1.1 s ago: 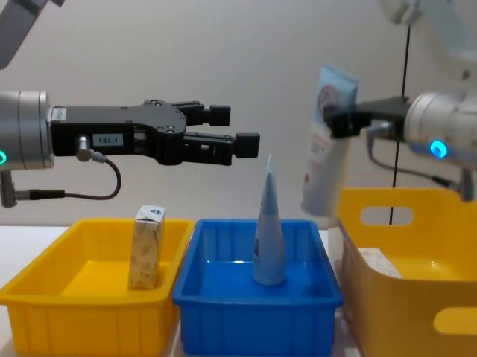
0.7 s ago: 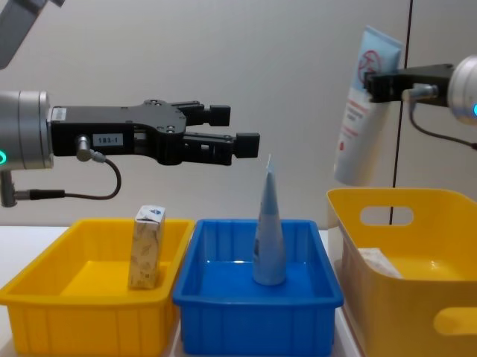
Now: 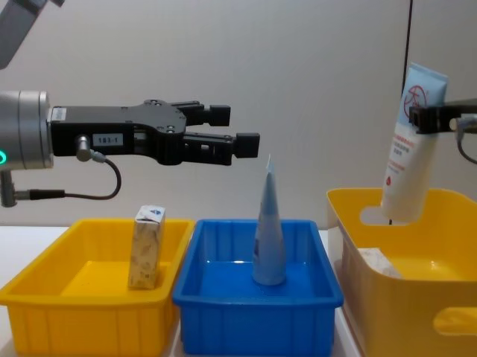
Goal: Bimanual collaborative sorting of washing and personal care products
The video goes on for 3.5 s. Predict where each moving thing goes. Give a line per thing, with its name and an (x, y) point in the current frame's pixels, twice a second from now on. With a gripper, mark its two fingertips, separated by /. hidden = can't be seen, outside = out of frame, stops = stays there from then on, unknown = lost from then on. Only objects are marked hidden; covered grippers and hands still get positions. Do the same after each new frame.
white and blue tube with red logo: (413, 144) (468, 292) (465, 305) (464, 316) stops
left gripper: (256, 145)/(228, 116) (256, 145)/(228, 116) (256, 144)/(227, 115) (248, 129)/(215, 105) (237, 120)/(199, 101) (232, 123)/(193, 107) (232, 127)/(190, 115) (233, 130)/(190, 118)
right gripper: (417, 121)/(411, 115) (427, 132)/(406, 129) (427, 135)/(395, 135) (376, 140)/(349, 138) (310, 144)/(308, 141) (297, 148)/(291, 144) (295, 157)/(285, 153) (295, 163)/(283, 158)

